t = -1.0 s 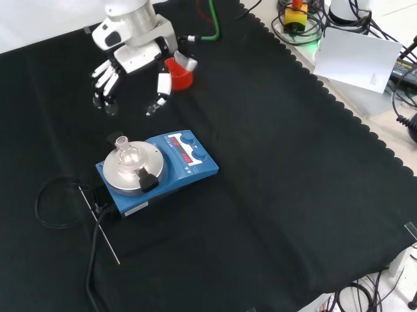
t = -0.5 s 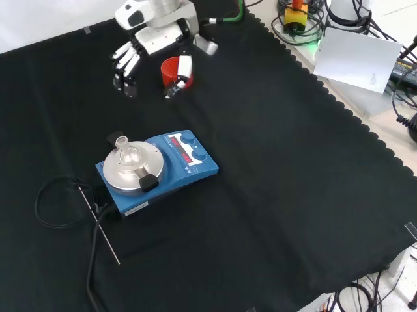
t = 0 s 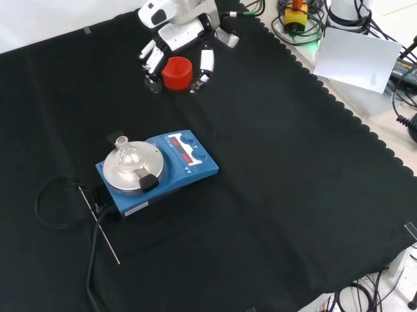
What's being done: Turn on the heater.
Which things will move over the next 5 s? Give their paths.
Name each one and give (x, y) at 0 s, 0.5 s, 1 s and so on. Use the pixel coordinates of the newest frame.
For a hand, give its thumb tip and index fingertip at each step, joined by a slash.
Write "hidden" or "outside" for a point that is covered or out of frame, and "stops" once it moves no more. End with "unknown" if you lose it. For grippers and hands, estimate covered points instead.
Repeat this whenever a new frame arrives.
white five-fingered robot hand: (192, 92)/(156, 90) (212, 96)/(173, 97) (217, 104)/(185, 112) (223, 114)/(193, 126) (225, 120)/(196, 134) (226, 125)/(197, 141) (227, 130)/(199, 146) (227, 132)/(201, 148) stops

